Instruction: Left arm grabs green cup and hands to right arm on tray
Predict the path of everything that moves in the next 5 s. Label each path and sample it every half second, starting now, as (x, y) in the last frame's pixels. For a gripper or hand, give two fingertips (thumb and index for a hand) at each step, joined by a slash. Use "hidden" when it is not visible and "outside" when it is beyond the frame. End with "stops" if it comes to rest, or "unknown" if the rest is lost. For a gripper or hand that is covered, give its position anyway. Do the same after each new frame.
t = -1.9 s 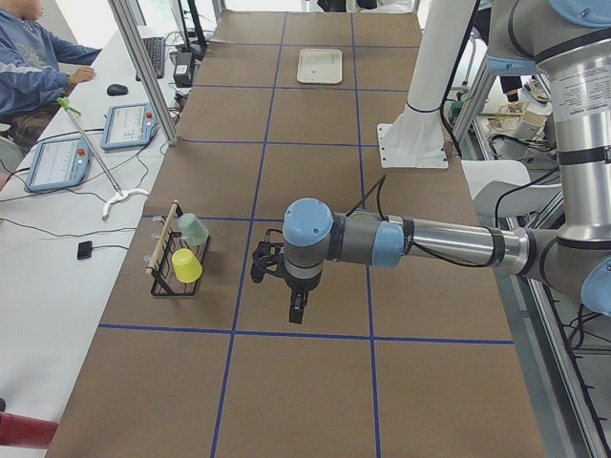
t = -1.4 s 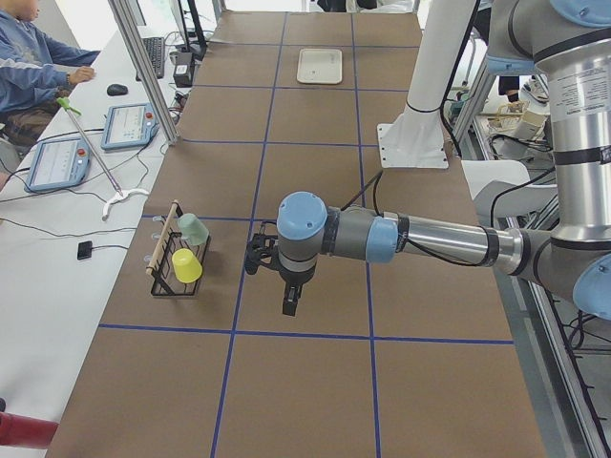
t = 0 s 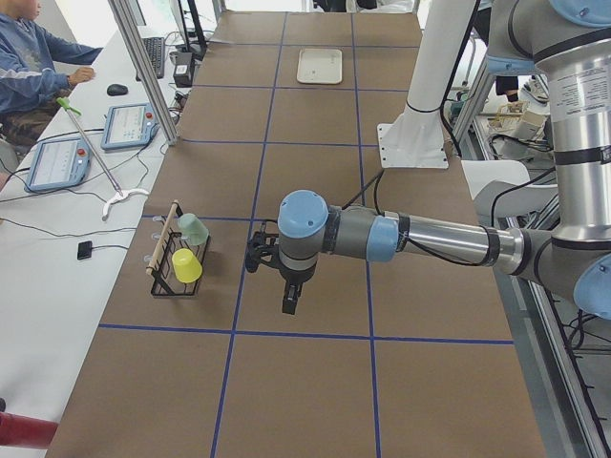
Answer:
human hand on the right: outside outside outside outside outside (63, 49)/(65, 46) (18, 22)/(14, 15) (8, 16)/(3, 9) stops
robot's left gripper: (290, 307)/(298, 274) (290, 306)/(298, 273) (287, 304)/(296, 271) (277, 287)/(286, 256) (260, 235)/(266, 208) (229, 212)/(236, 190) (210, 222)/(218, 201) (202, 228)/(211, 207) (200, 230)/(208, 210) (197, 232)/(204, 211) (185, 234)/(192, 213)

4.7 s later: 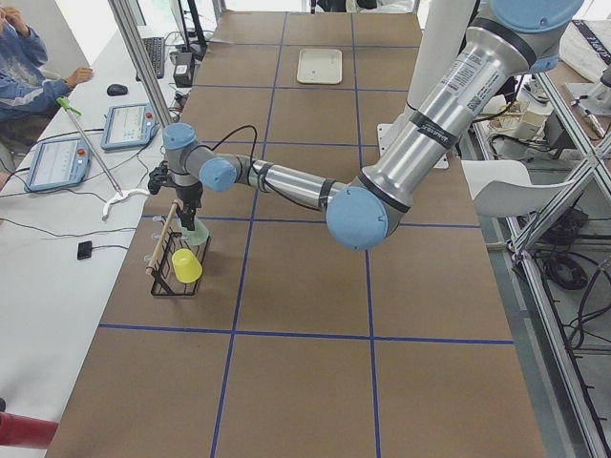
pale green cup: (194, 230) (194, 231) (195, 232) (195, 231) (199, 219) (205, 196) (229, 155) (265, 100) (275, 74) (273, 60) (276, 53)
human hand on the right: (8, 17)/(3, 10) (8, 17)/(3, 10) (9, 17)/(4, 10) (9, 18)/(4, 10) (9, 18)/(4, 11) (9, 19)/(5, 11) (10, 19)/(5, 12) (10, 20)/(6, 12) (19, 24)/(19, 18) (31, 29)/(36, 25) (36, 32)/(43, 29)
robot's left gripper: (190, 229)/(196, 208) (185, 238)/(193, 217) (184, 234)/(191, 213) (185, 234)/(191, 216) (187, 218)/(192, 204) (198, 186)/(202, 173) (238, 143)/(237, 129) (273, 99)/(268, 84) (275, 73)/(264, 58) (272, 64)/(259, 51) (281, 71)/(268, 59)
robot's right gripper: (312, 13)/(311, 6) (312, 13)/(311, 6) (312, 13)/(310, 6) (312, 13)/(311, 6) (312, 13)/(310, 6) (311, 13)/(310, 6) (304, 20)/(302, 13) (289, 35)/(290, 31) (289, 42)/(293, 46) (295, 38)/(299, 48) (298, 34)/(302, 48)

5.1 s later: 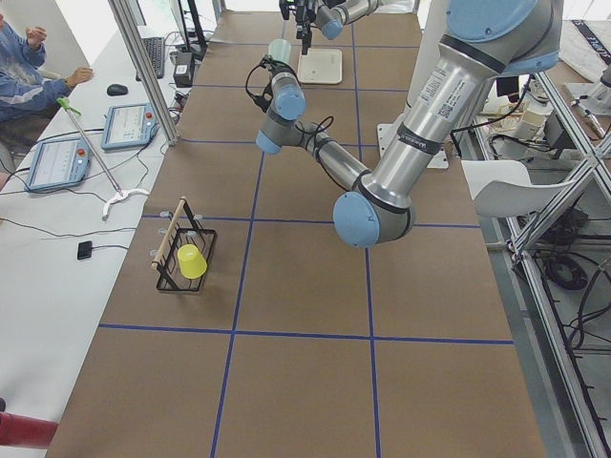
pale green cup: (279, 52) (282, 51) (284, 49) (288, 47) (293, 45) (297, 43) (299, 41) (300, 39) stops
human hand on the left: (87, 70)/(94, 73) (65, 51)/(71, 54) (42, 32)/(49, 35) (27, 18)/(33, 22) outside outside outside outside outside outside outside
human hand on the right: (35, 32)/(43, 30) (52, 47)/(60, 44) (69, 62)/(77, 59) (81, 72)/(89, 69) stops
robot's left gripper: (283, 69)/(269, 58) (286, 64)/(270, 54) (290, 67)/(275, 57) (295, 63)/(279, 55) (300, 62)/(284, 54) (303, 58)/(287, 50) (304, 56)/(288, 47) (306, 56)/(290, 47) (309, 55)/(291, 45) (312, 60)/(289, 47) (298, 72)/(277, 54)

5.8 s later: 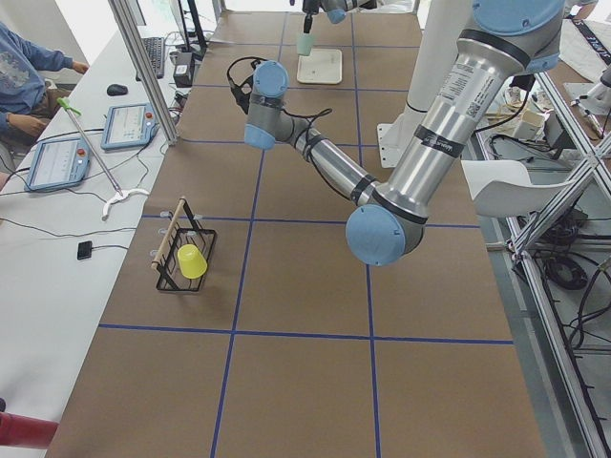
pale green cup: (305, 44) (309, 45) (315, 48) (320, 54) stops
robot's left gripper: (275, 98)/(260, 73) (270, 101)/(255, 76) (270, 103)/(254, 78) (269, 104)/(253, 79) (269, 104)/(254, 79) (269, 103)/(253, 78) (263, 112)/(249, 86) (249, 176)/(246, 148) (254, 269)/(262, 242) (285, 304)/(292, 272) (299, 300)/(304, 267)
robot's right gripper: (304, 43)/(304, 43) (309, 42)/(309, 42) (317, 44)/(317, 43) (320, 48)/(320, 48) (322, 50)/(322, 50) (320, 48)/(320, 44) (315, 32)/(315, 27) (305, 14)/(303, 8) (294, 1)/outside stops

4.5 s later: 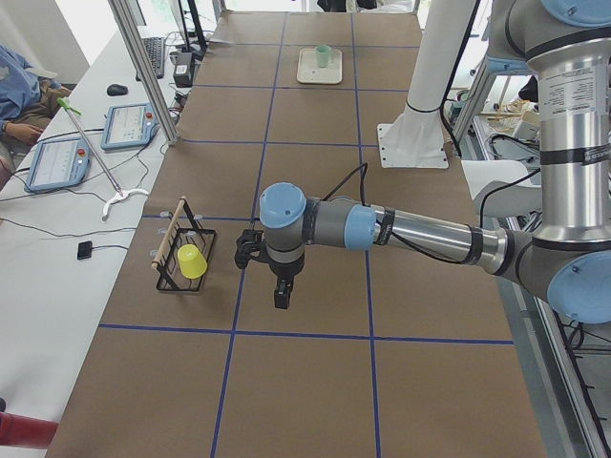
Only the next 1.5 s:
robot's left gripper: (283, 304)/(291, 273) (299, 300)/(304, 267) stops

